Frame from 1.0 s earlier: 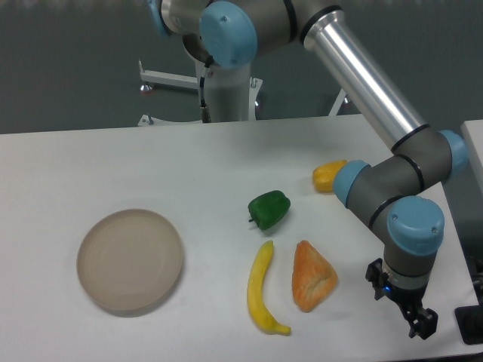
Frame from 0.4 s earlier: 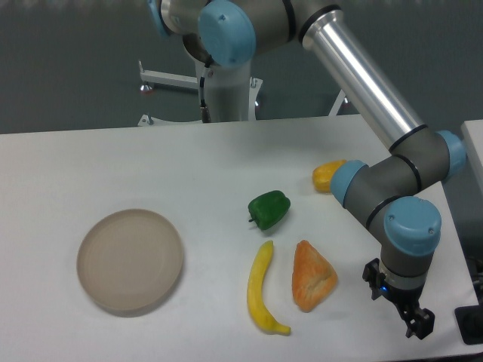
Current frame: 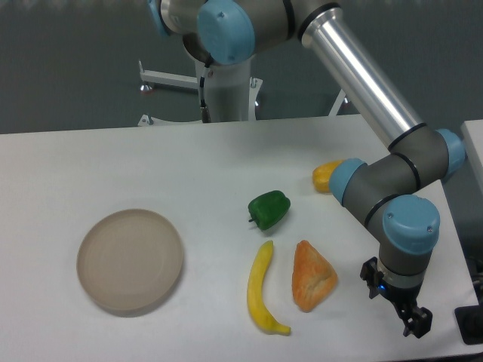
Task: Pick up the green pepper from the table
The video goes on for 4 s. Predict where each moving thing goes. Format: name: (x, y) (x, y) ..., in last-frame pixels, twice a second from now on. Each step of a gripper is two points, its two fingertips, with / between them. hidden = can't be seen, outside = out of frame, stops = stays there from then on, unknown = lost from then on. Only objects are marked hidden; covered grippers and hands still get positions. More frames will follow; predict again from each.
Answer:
green bell pepper: (269, 210) (269, 210) (269, 210) (269, 210) (269, 210) (269, 210) (269, 210) (270, 212) (289, 230)
gripper: (409, 331)/(377, 297) (399, 307)/(367, 272) (344, 233)/(317, 199) (304, 227)/(282, 194) (288, 222)/(266, 190) (284, 220)/(263, 188) (281, 221)/(266, 198) (281, 219)/(269, 201) (305, 239)/(291, 221)

